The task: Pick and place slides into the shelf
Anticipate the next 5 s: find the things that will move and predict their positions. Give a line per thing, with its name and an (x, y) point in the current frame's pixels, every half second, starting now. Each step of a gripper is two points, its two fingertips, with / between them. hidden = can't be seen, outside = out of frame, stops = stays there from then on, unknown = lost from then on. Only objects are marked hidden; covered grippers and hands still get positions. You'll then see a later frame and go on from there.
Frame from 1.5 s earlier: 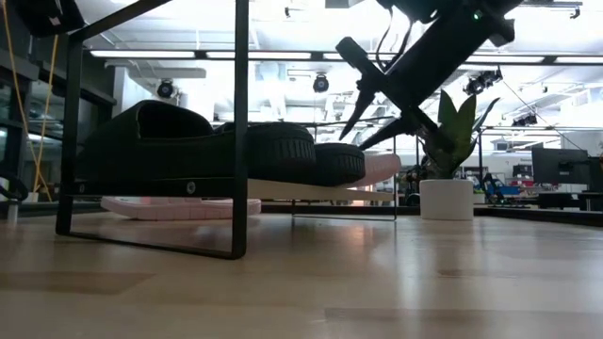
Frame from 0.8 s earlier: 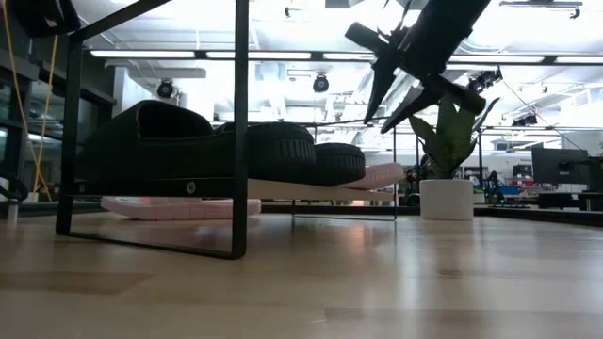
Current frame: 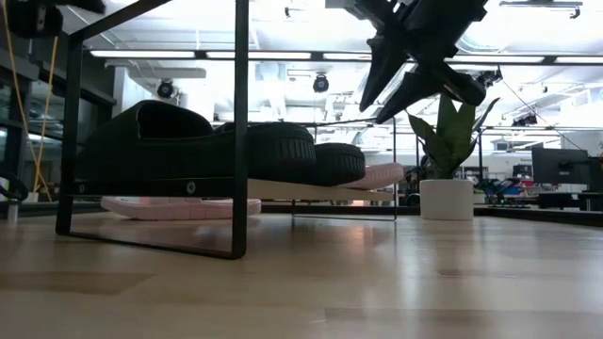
robot's left gripper: (102, 5)/(102, 3) outside outside outside outside (209, 32)/(210, 30) (170, 78)/(170, 76) (148, 90)/(149, 89) (151, 111)/(152, 110) (198, 92)/(198, 91) (191, 124)/(192, 123)
robot's right gripper: (361, 113)/(374, 123) (370, 85)/(382, 98) (397, 3)/(407, 21) (412, 18)/(421, 33) (418, 25)/(428, 40) (423, 49)/(434, 60) (413, 63)/(425, 73) (409, 68)/(421, 77) stops

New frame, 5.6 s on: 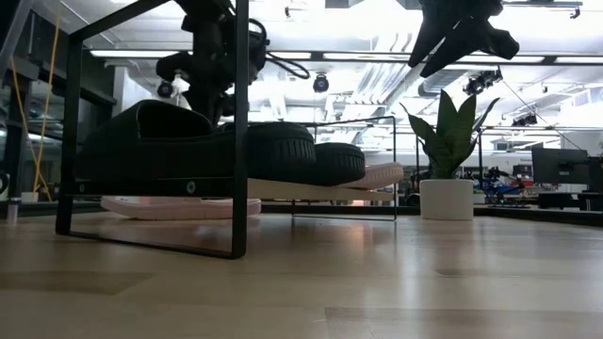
robot's left gripper: (206, 130)/(205, 130) (209, 141)/(208, 141) (220, 149)/(212, 144) (215, 148)/(204, 140) (206, 160)/(197, 152) (206, 168)/(198, 160) (207, 168)/(201, 160) (208, 168)/(200, 160) (200, 175)/(192, 166) (191, 181)/(185, 171) (190, 179)/(183, 168)

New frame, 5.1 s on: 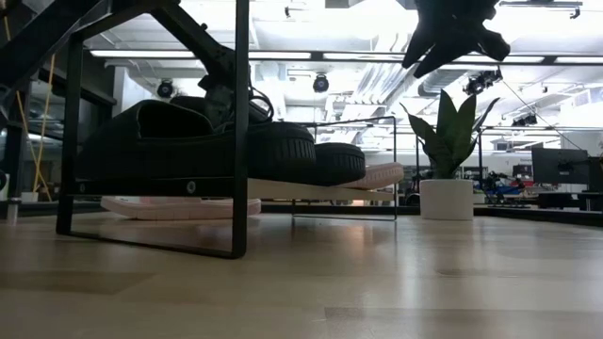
pink slide sandal: (180, 202) (180, 202) (178, 202) (174, 202) (157, 202) (139, 202) stops
robot's left gripper: (190, 179)/(183, 167) (184, 179)/(177, 167) (183, 178)/(176, 166) (179, 174)/(171, 161) (166, 177)/(159, 163) (138, 183)/(133, 166) (150, 190)/(147, 176) (155, 189)/(152, 174) (157, 189)/(155, 174) (157, 190)/(155, 175) (152, 185)/(149, 176)
robot's right gripper: (404, 69)/(413, 77) (393, 59)/(402, 69) (388, 55)/(398, 65) stops

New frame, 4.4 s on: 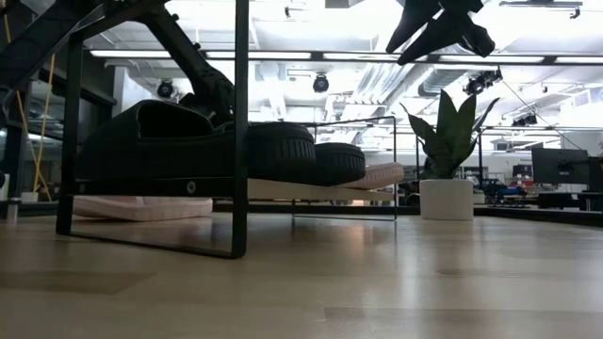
pink slide sandal: (139, 202) (138, 201) (138, 200) (138, 199) hidden hidden (244, 121) (257, 96) (248, 58) (216, 12) (219, 74)
robot's left gripper: (158, 189)/(156, 174) (154, 187)/(150, 175) (150, 181)/(150, 179) (160, 172)/(160, 172) (200, 154)/(200, 154) (227, 132)/(227, 132) (255, 100)/(255, 100) (267, 77)/(267, 77) (258, 38)/(258, 38) outside (236, 51)/(236, 51)
robot's right gripper: (387, 54)/(396, 64) (387, 54)/(396, 64) (387, 54)/(396, 64) (387, 54)/(396, 64) (387, 54)/(396, 64) (387, 54)/(396, 64) (387, 54)/(396, 64) (387, 54)/(396, 64) (387, 54)/(396, 64) (377, 43)/(386, 53) (374, 39)/(383, 50)

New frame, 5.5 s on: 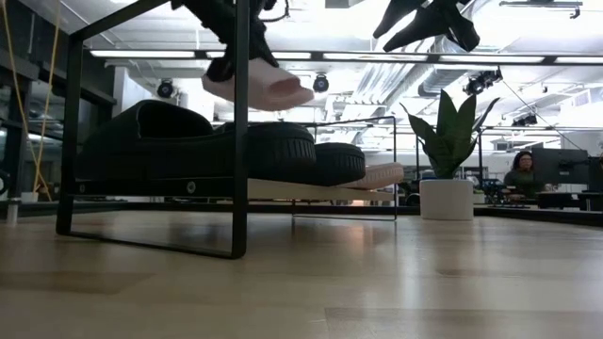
pink slide sandal: (257, 86) (285, 102) (296, 113) (305, 115) (313, 83) (321, 66) (325, 61) (326, 60) (326, 61) (325, 64) (328, 68)
robot's left gripper: (275, 61)/(275, 61) (301, 78)/(301, 78) (316, 89)/(316, 89) (320, 93)/(320, 93) (327, 62)/(327, 62) (336, 31)/(336, 31) (337, 30)/(337, 30) (338, 29)/(338, 29) (338, 29)/(338, 29) (337, 31)/(337, 31) (332, 43)/(337, 32)
robot's right gripper: (374, 39)/(383, 50) (374, 39)/(383, 50) (376, 41)/(384, 51) (384, 46)/(394, 55) (447, 35)/(456, 48) (423, 21)/(428, 50) (403, 34)/(408, 66) (393, 30)/(397, 61) (381, 39)/(385, 69) (376, 49)/(378, 64) (381, 66)/(381, 67)

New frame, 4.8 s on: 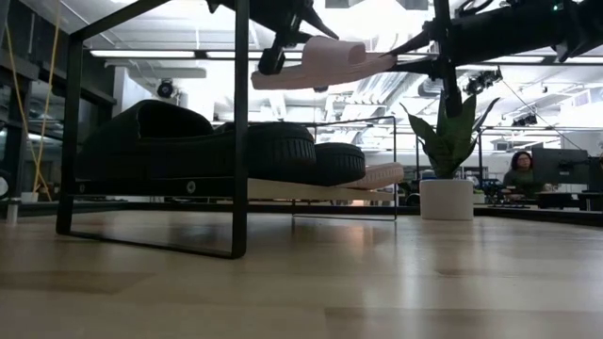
pink slide sandal: (324, 67) (333, 71) (343, 83) (360, 113) (361, 135) (348, 144) (347, 154) (345, 164) (345, 165) (348, 168) (350, 169)
robot's left gripper: (334, 38)/(336, 34) (327, 47)/(337, 24) outside outside outside outside outside outside outside stops
robot's right gripper: (378, 62)/(379, 63) (385, 71)/(385, 71) (392, 71)/(392, 72) (420, 100)/(421, 100) (415, 119)/(416, 119) (397, 131)/(397, 132) (388, 144)/(388, 144) (392, 154)/(392, 155) (391, 154)/(393, 157) (392, 156)/(399, 166) (395, 160)/(403, 169)

